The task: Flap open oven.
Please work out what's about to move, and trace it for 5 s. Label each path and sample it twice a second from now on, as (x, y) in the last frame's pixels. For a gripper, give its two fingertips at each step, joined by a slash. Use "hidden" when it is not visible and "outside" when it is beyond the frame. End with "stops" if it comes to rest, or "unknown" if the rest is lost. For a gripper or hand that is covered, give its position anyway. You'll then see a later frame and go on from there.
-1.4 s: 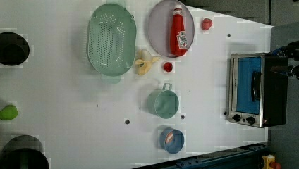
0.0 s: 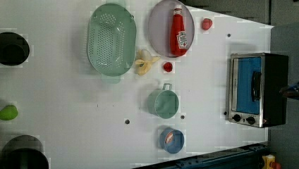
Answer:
blue oven door with black handle: (249, 86) (249, 86) (249, 86) (249, 86) (249, 86) (249, 86) (248, 86) (247, 86) (239, 85) (228, 84) (223, 84)
robot gripper: (279, 91)/(283, 95) (278, 94)/(280, 97) (282, 91)/(283, 93) (276, 88)/(276, 91) (260, 90)/(260, 92) (257, 88)/(257, 90) (257, 87)/(257, 89) (250, 86)/(250, 88) (231, 84)/(231, 86) (209, 85)/(209, 87) (198, 87)/(198, 89)

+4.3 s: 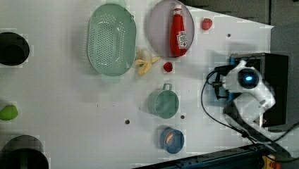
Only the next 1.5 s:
blue oven door with black handle: (230, 84) (224, 84) stops
robot gripper: (213, 84)/(213, 86) (201, 87)/(201, 89) (201, 82)/(201, 85) (221, 76)/(224, 80)

